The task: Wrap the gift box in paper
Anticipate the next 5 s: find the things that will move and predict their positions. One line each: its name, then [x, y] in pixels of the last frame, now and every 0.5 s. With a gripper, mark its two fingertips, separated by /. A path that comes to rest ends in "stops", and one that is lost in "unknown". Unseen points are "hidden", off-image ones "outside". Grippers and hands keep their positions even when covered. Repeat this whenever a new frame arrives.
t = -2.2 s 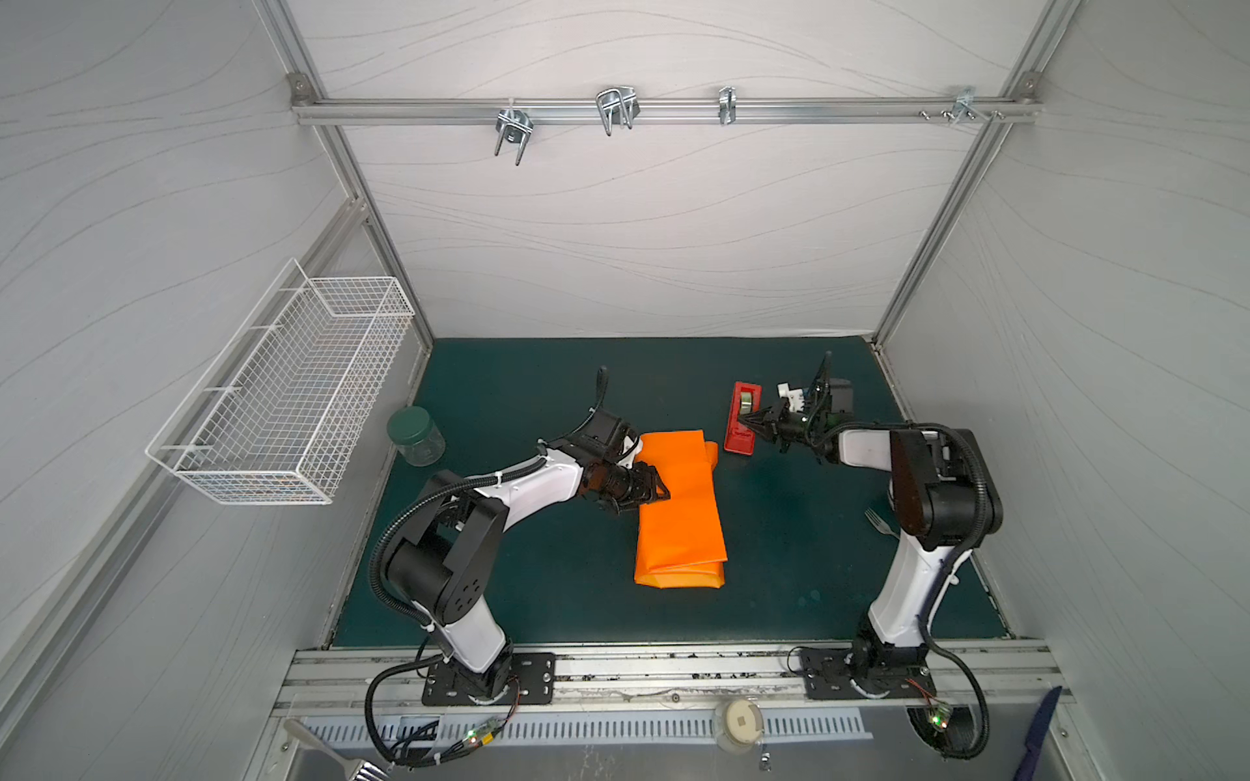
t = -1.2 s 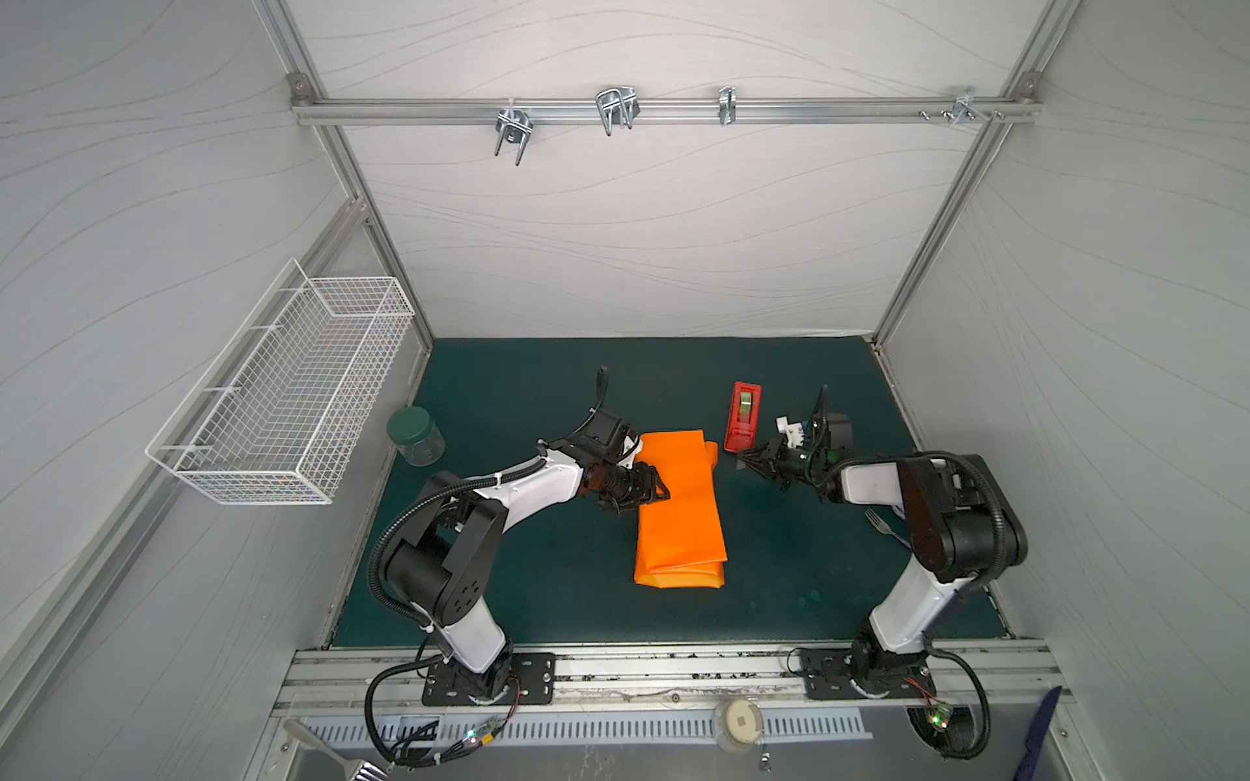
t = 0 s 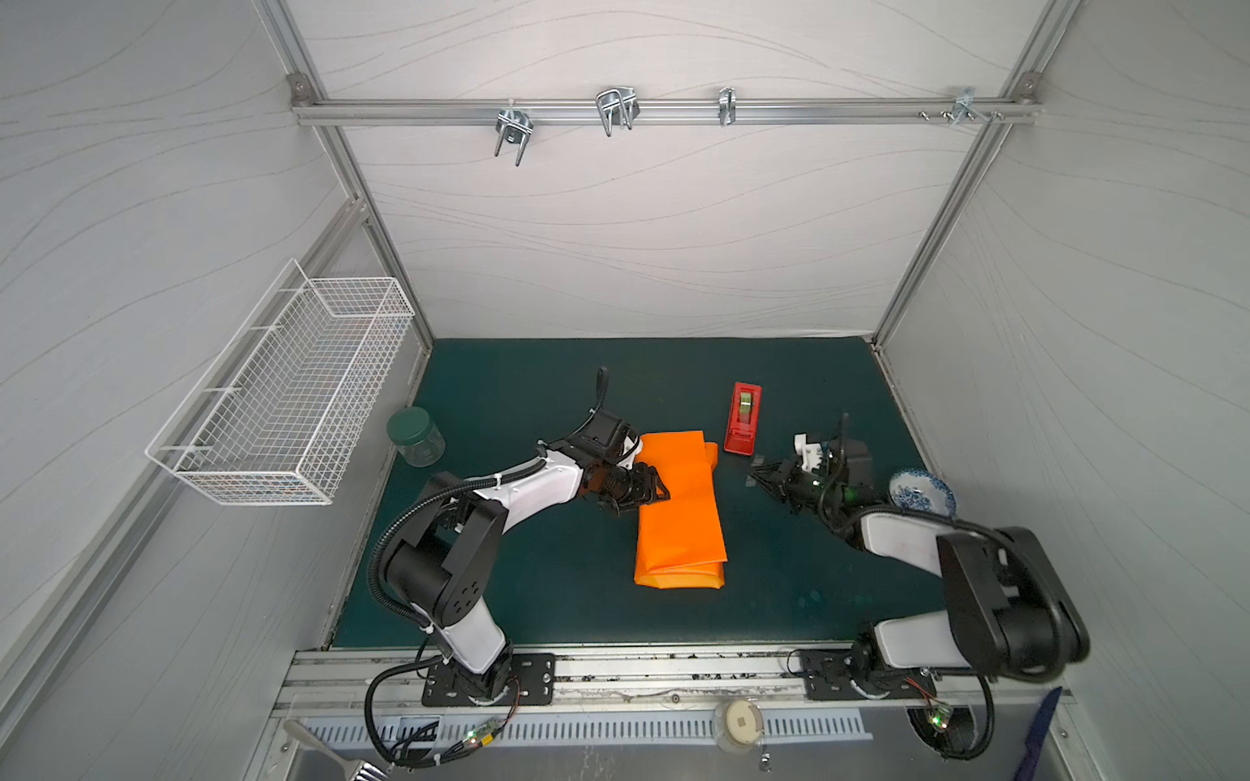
piece of clear tape: [750, 478] [728, 473] [723, 472] [717, 471] [719, 474] [721, 476] [721, 478] [721, 480] [721, 482] stops
robot's right gripper: [747, 471]/[747, 471] [718, 479]/[718, 479] [705, 472]/[705, 472] [707, 478]/[707, 478] [708, 482]/[708, 482] [710, 485]/[710, 485] [710, 486]/[710, 486] [709, 487]/[709, 488] [707, 490]/[711, 492] [705, 493]/[716, 498] [715, 483]/[735, 492]

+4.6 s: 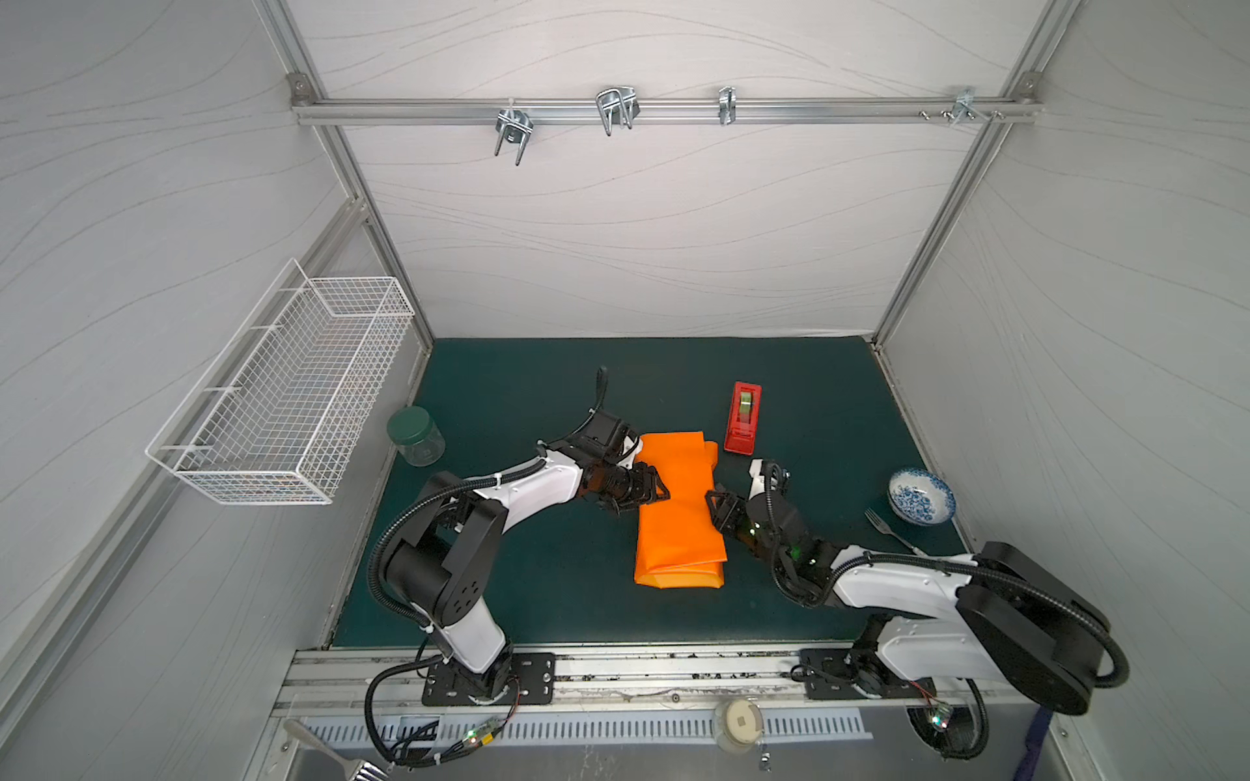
piece of clear tape: [717, 488] [710, 486] [704, 483] [698, 489] [694, 494] stops
robot's right gripper: [705, 493]/[718, 499] [720, 481]/[742, 490] [698, 478]/[723, 477] [689, 490]/[715, 484] [687, 497]/[712, 490] [685, 495]/[710, 487] [684, 501]/[709, 493] [680, 500]/[705, 494] [679, 494]/[704, 491] [673, 486]/[702, 488] [697, 483]/[730, 486]

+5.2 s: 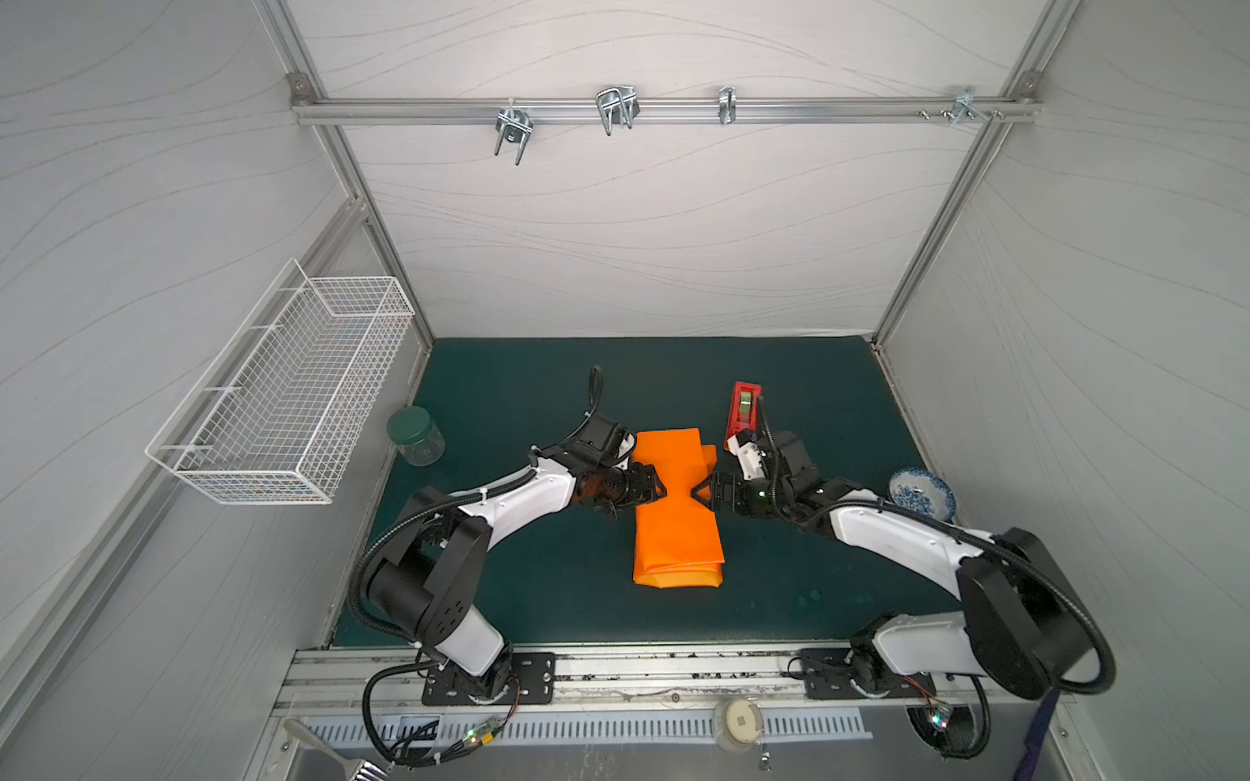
gift box in orange wrapping paper: [676, 506] [666, 499] [655, 486] [643, 471] stops
piece of clear tape: [685, 496] [676, 489] [665, 477] [652, 461] stops
robot's left gripper: [633, 499]/[663, 490] [633, 500]/[658, 490] [609, 460]/[632, 446] [587, 488]/[617, 474] [598, 518]/[628, 514] [598, 518]/[625, 516] [601, 515]/[626, 515] [607, 513]/[625, 513] [607, 514]/[626, 514] [614, 515]/[624, 514] [620, 515]/[623, 515]
robot's right gripper: [690, 492]/[722, 496] [670, 489]/[697, 496] [648, 446]/[675, 453] [662, 494]/[694, 487] [663, 513]/[692, 504] [668, 515]/[691, 506] [673, 511]/[689, 505] stops

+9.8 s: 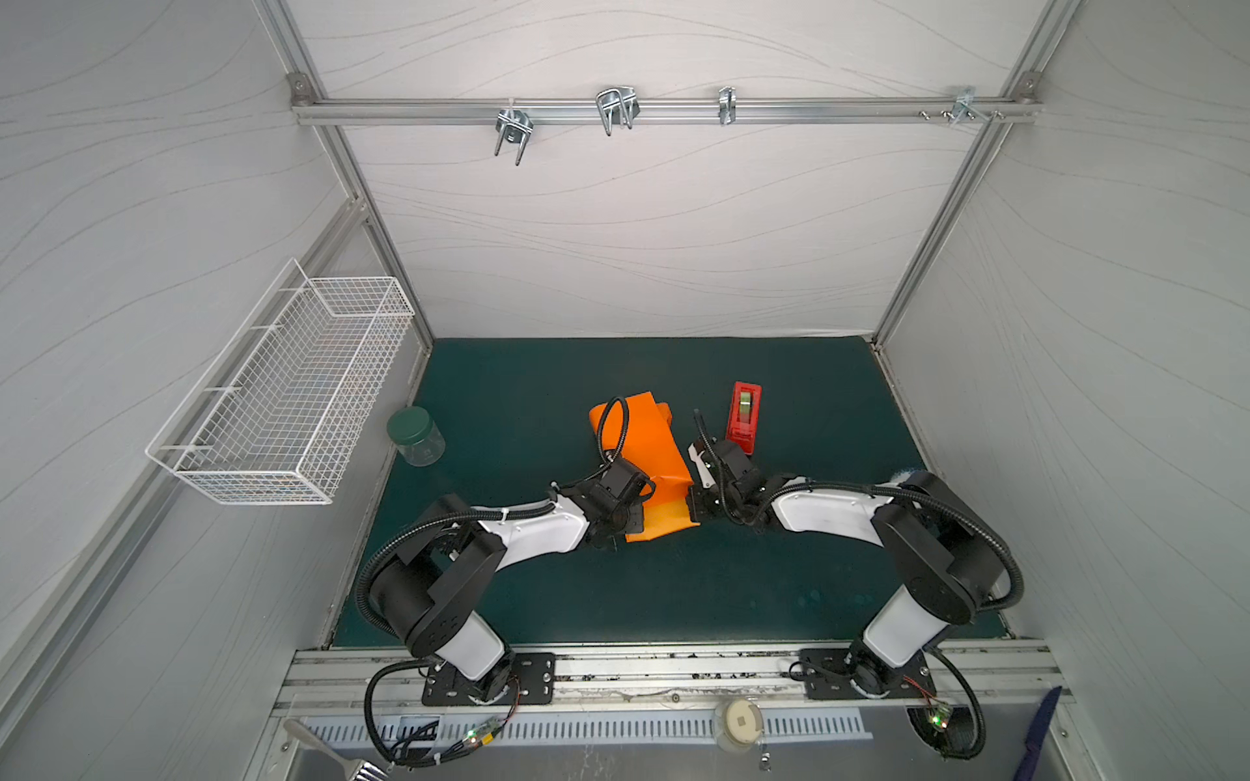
robot's left gripper: [621, 511]/[632, 510] [626, 512]/[629, 511] [613, 511]/[637, 509] [622, 469]/[647, 469] [616, 432]/[654, 463] [628, 451]/[641, 498] stops
robot's right gripper: [684, 498]/[686, 497] [684, 497]/[684, 497] [684, 501]/[694, 499] [692, 498]/[706, 497] [702, 497]/[716, 499] [705, 495]/[718, 497] [703, 496]/[716, 499] [702, 498]/[715, 501] [704, 492]/[713, 494] [696, 497]/[703, 498] [691, 493]/[697, 494]

